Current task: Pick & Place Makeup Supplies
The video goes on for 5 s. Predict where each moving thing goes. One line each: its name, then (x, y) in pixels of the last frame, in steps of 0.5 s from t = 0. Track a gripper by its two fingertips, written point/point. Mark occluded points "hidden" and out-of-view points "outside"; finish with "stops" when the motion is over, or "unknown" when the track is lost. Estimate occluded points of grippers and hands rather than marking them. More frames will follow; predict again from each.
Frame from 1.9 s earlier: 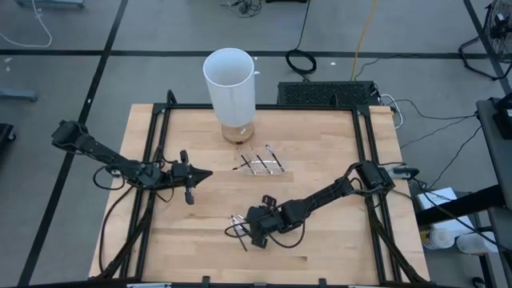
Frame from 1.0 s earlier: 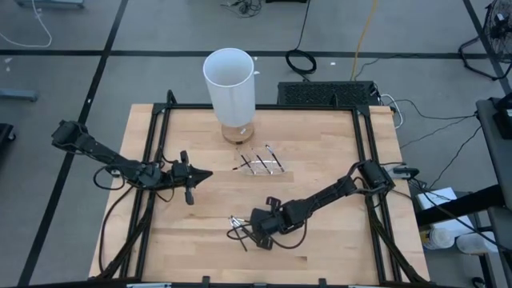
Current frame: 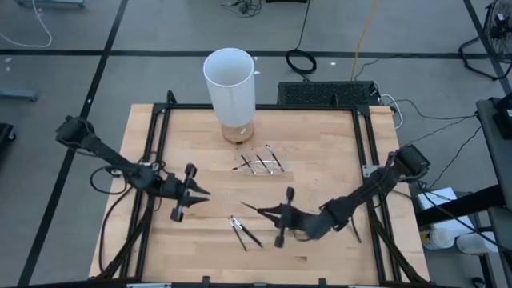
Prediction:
short black makeup brush: (250, 206) (250, 205) (249, 203) (246, 197) (245, 194) (245, 194) (238, 175) (239, 160) (249, 156) (260, 158) (262, 160)
robot's left gripper: (211, 195)/(210, 200) (228, 199)/(226, 212) (239, 191)/(237, 203) (241, 188)/(239, 200) (242, 187)/(241, 194) (241, 195)/(241, 195) (235, 175)/(235, 176) (232, 152)/(232, 153) (247, 153)/(248, 154) (258, 153)/(259, 153) (263, 155)/(263, 155)
robot's right gripper: (259, 210)/(259, 210) (254, 206)/(254, 206) (252, 201)/(252, 201) (249, 196)/(249, 196) (248, 192)/(248, 192) (248, 194)/(248, 193) (259, 191)/(262, 181) (274, 202)/(276, 193) stops

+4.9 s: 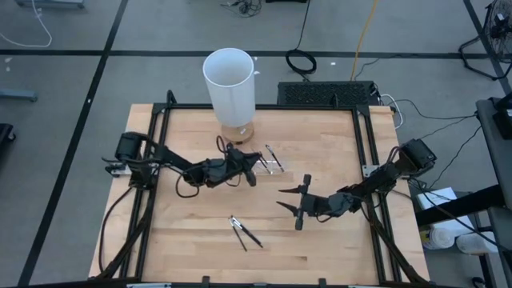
robot's left gripper: (261, 154)/(261, 154) (265, 155)/(265, 156) (265, 155)/(265, 157) (264, 153)/(266, 156) (210, 144)/(210, 145) (200, 162)/(200, 162) (206, 167)/(206, 169) stops
robot's right gripper: (276, 200)/(278, 191) (276, 200)/(278, 191) (276, 200)/(278, 191) (276, 200)/(278, 191) (276, 200)/(278, 191) (275, 196)/(277, 187) (269, 186)/(271, 182) (243, 225)/(243, 225) (241, 233)/(241, 233) (238, 226)/(238, 226) (238, 226)/(238, 226)

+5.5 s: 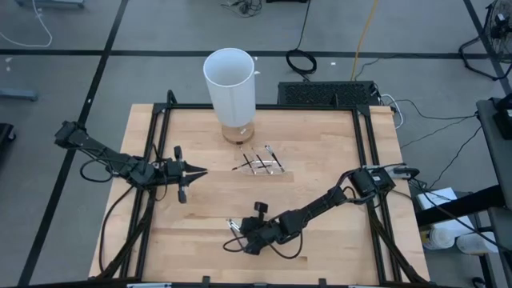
black brush with silver ferrule: (246, 234) (245, 235) (245, 235) (245, 235) (244, 236) (244, 235) (245, 234) (245, 234) (246, 234) (250, 213) (263, 199)
robot's right gripper: (241, 225)/(241, 225) (232, 234)/(232, 234) (237, 238)/(237, 238) (240, 235)/(241, 231) (240, 234)/(242, 228) (245, 233)/(247, 227) (262, 230)/(264, 225) (261, 231)/(262, 225) (260, 231)/(260, 230) (254, 213)/(254, 213) (260, 197)/(260, 197)

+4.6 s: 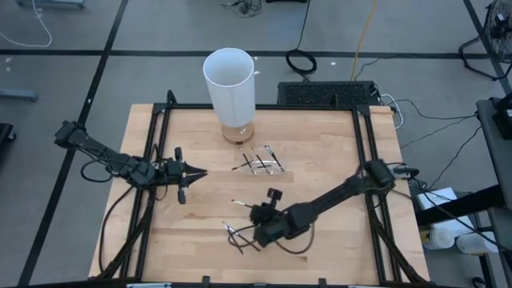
black brush with silver ferrule: (251, 208) (266, 197) (270, 201) (269, 196) (269, 196) (269, 195) (268, 194) (266, 193) (264, 192) stops
robot's left gripper: (206, 171)/(207, 173) (207, 175)/(207, 178) (221, 195)/(221, 198) (242, 191)/(240, 206) (254, 183)/(253, 196) (254, 192)/(254, 193) (253, 196)/(253, 198) (255, 184)/(254, 195) (255, 186)/(254, 191) stops
robot's right gripper: (254, 209)/(254, 209) (264, 195)/(264, 195) (264, 198)/(264, 198) (262, 194)/(262, 194) (261, 192)/(261, 192) (261, 190)/(261, 190) (260, 189)/(260, 189) (260, 189)/(260, 189) (256, 187)/(256, 187) (255, 185)/(255, 185) (250, 181)/(251, 172)

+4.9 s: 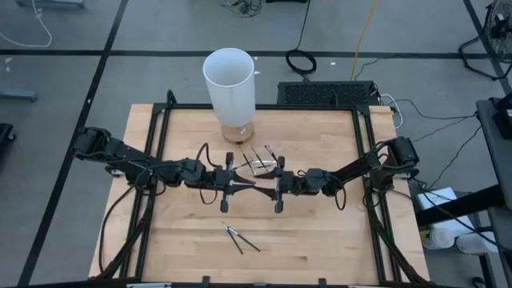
black brush with silver ferrule: (263, 190) (263, 189) (262, 188) (264, 179) (269, 164) (269, 155) (268, 158) (265, 158) (262, 157) stops
robot's left gripper: (255, 187)/(255, 188) (255, 187)/(254, 188) (255, 185)/(254, 188) (238, 182)/(236, 197) (215, 190)/(215, 191) (215, 190)/(215, 191) (218, 182)/(218, 183) stops
robot's right gripper: (253, 182)/(254, 173) (245, 182)/(246, 175) (246, 183)/(246, 182) (253, 175)/(253, 175) (256, 157)/(256, 157) (259, 145)/(259, 144) (258, 152)/(258, 152) (256, 157)/(256, 157) (256, 157)/(257, 155) (255, 152)/(257, 146) (263, 179)/(263, 178)

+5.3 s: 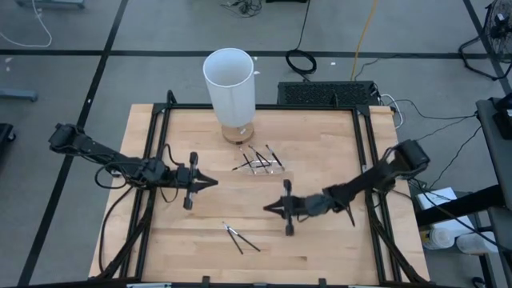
long black makeup brush: (242, 237) (242, 237) (242, 237) (242, 237) (242, 237) (244, 237) (247, 236) (249, 233) (251, 231) (252, 228) (253, 227)
robot's right gripper: (263, 207)/(263, 207) (251, 227)/(251, 227) (236, 251)/(236, 251) (238, 243)/(241, 234) (242, 242)/(245, 234) (247, 239)/(250, 232) (252, 231)/(253, 228) (256, 231)/(258, 226) (261, 224)/(262, 221) (263, 222)/(264, 219) (259, 218)/(259, 218)

